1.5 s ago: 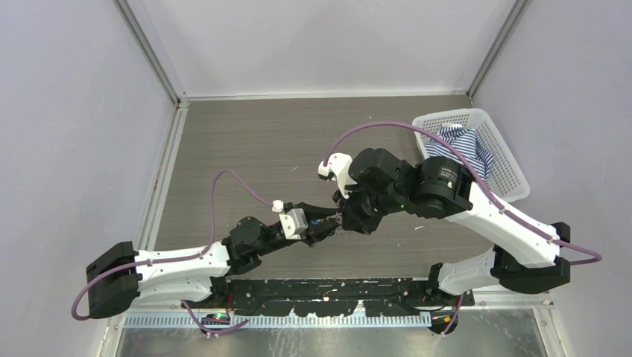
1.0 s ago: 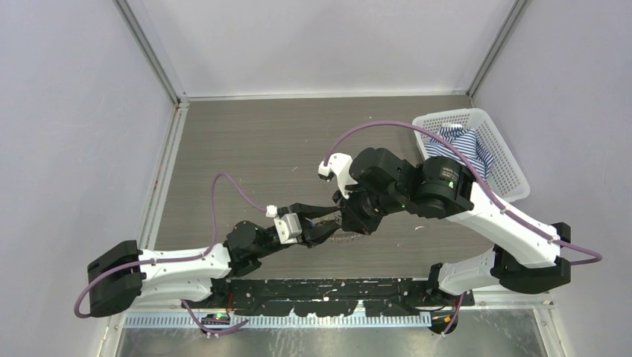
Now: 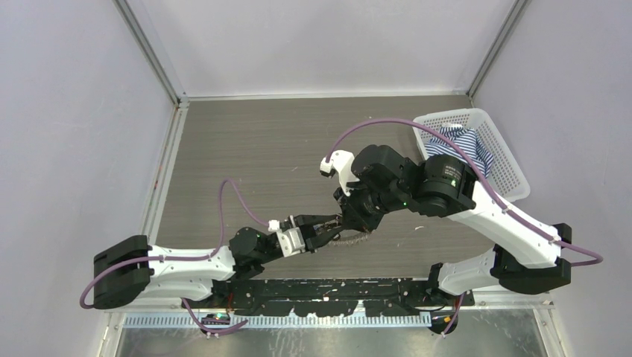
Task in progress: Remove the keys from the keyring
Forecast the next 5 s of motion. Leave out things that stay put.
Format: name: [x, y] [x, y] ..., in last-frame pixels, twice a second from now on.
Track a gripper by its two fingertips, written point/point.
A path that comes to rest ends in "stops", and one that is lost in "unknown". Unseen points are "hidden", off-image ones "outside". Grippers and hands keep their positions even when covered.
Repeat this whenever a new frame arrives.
large metal keyring with colored keys: [348, 230] [344, 226] [341, 222] [338, 218] [339, 216] [340, 214] [340, 213] [340, 213] [340, 213] [340, 211] [339, 204]
robot's left gripper: [345, 215]/[349, 224] [345, 215]/[347, 220] [342, 210]/[344, 215] [337, 202]/[340, 206] [337, 201]/[340, 205] [336, 198]/[339, 202] [337, 198]/[340, 202] [338, 199]/[341, 203] [339, 200]/[342, 204] [338, 197]/[341, 200] [335, 186]/[338, 189]
robot's right gripper: [345, 224]/[346, 223] [345, 223]/[346, 222] [348, 224]/[349, 223] [344, 223]/[345, 222] [347, 213]/[348, 211] [347, 208]/[348, 206] [347, 206]/[348, 205] [348, 206]/[349, 205] [349, 207]/[351, 206] [347, 206]/[348, 206] [343, 196]/[344, 196]

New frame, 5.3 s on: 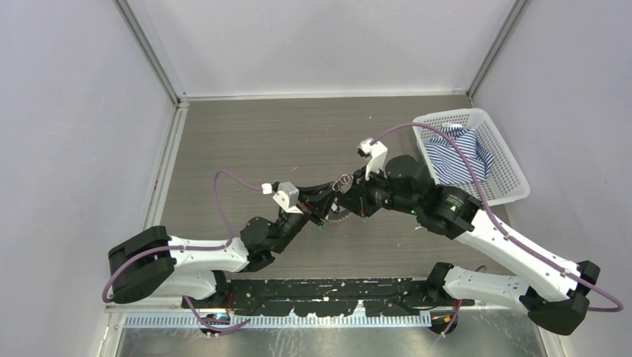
large metal keyring with colored keys: [339, 199] [338, 198] [338, 197] [337, 197] [337, 198] [336, 200] [339, 199] [336, 195] [333, 199] [334, 207] [335, 213]
robot's left gripper: [334, 182]/[338, 184] [334, 181]/[338, 184] [335, 182]/[339, 184] [336, 183]/[339, 186] [337, 186]/[341, 189] [338, 188]/[341, 191] [335, 183]/[338, 185] [330, 177]/[334, 179] [331, 182]/[334, 185] [321, 196]/[328, 202] [316, 199]/[325, 208]
robot's right gripper: [339, 201]/[340, 200] [342, 196]/[344, 195] [342, 191]/[344, 190] [344, 191]/[345, 191] [344, 194]/[345, 194] [345, 196]/[346, 196] [344, 193]/[345, 193] [331, 201]/[332, 200] [336, 184]/[338, 184] [329, 193]/[331, 192] [342, 230]/[343, 230]

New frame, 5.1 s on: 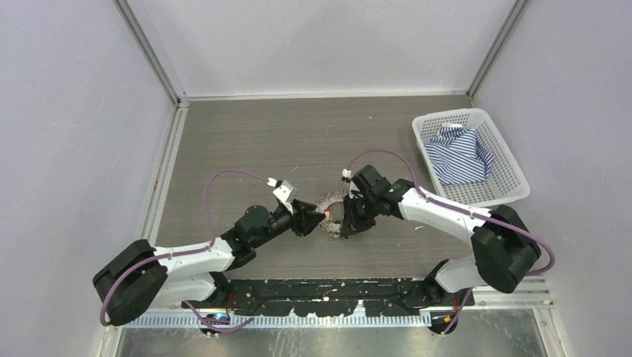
large metal keyring with colored keys: [335, 215] [335, 213] [336, 211] [335, 210] [333, 210] [331, 211] [330, 211] [328, 208] [325, 204] stops
robot's left gripper: [316, 207]/[324, 214] [328, 227]/[332, 232] [327, 222]/[332, 226] [330, 223]/[334, 227] [325, 224]/[329, 227] [322, 224]/[326, 227] [329, 225]/[333, 229] [325, 217]/[333, 224] [324, 217]/[330, 223] [320, 206]/[325, 213] [321, 198]/[326, 203]
robot's right gripper: [343, 234]/[344, 234] [340, 231]/[342, 231] [345, 237]/[346, 237] [347, 238]/[348, 238] [340, 230]/[341, 229] [338, 231]/[339, 231] [338, 230]/[340, 229] [337, 223]/[338, 223] [334, 213]/[335, 213] [329, 202]/[330, 202] [329, 199]/[330, 199]

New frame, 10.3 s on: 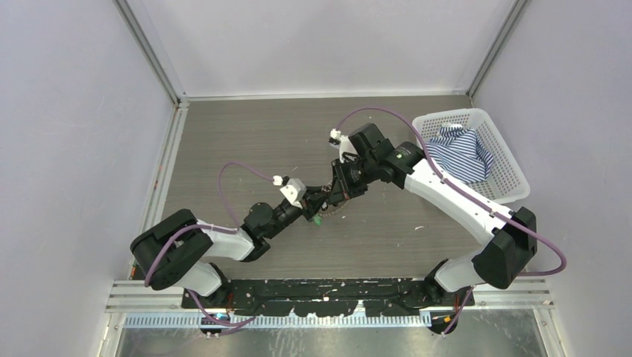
large metal keyring with colored keys: [329, 199] [328, 196] [323, 197] [318, 198] [315, 201] [316, 200] [316, 199] [314, 197] [319, 201] [333, 210] [336, 222]
robot's left gripper: [327, 186]/[330, 189] [324, 183]/[327, 185] [318, 181]/[321, 183] [313, 180]/[316, 182] [309, 183]/[312, 184] [312, 184]/[315, 187] [309, 181]/[313, 183] [306, 178]/[310, 179] [313, 179]/[316, 181] [321, 188]/[330, 199] [324, 199]/[329, 207]
robot's right gripper: [331, 202]/[332, 202] [331, 198]/[332, 198] [324, 199]/[326, 199] [319, 200]/[320, 200] [317, 203]/[318, 202] [324, 196]/[325, 195] [322, 197]/[323, 196] [314, 201]/[316, 200] [322, 197]/[324, 196] [333, 201]/[335, 201] [339, 209]/[340, 209]

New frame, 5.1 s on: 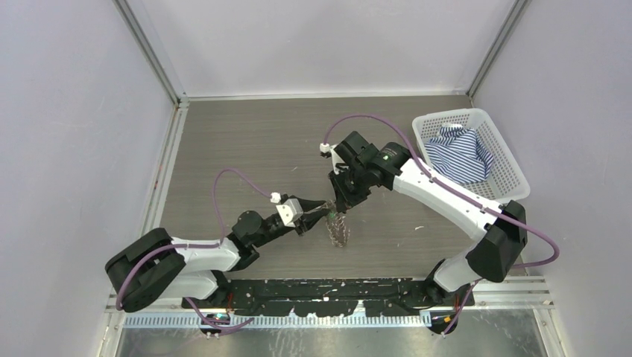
large metal keyring with colored keys: [337, 225] [341, 226] [344, 226] [348, 222] [349, 221] [350, 222] [352, 220] [358, 219] [362, 237] [362, 244] [363, 245]
robot's left gripper: [325, 202]/[329, 208] [330, 209]/[332, 214] [335, 207]/[337, 211] [337, 207]/[338, 207] [337, 201]/[337, 201] [338, 205]/[339, 206] [339, 216]/[340, 216] [338, 219]/[340, 221] [333, 216]/[337, 219] [331, 218]/[336, 221] [334, 219]/[339, 225]
robot's right gripper: [340, 210]/[341, 209] [341, 212]/[343, 211] [341, 212]/[343, 211] [342, 212]/[344, 211] [341, 217]/[342, 216] [345, 217]/[347, 216] [346, 223]/[347, 223] [353, 222]/[354, 222] [355, 223]/[357, 223] [352, 229]/[353, 228] [353, 231]/[355, 230]

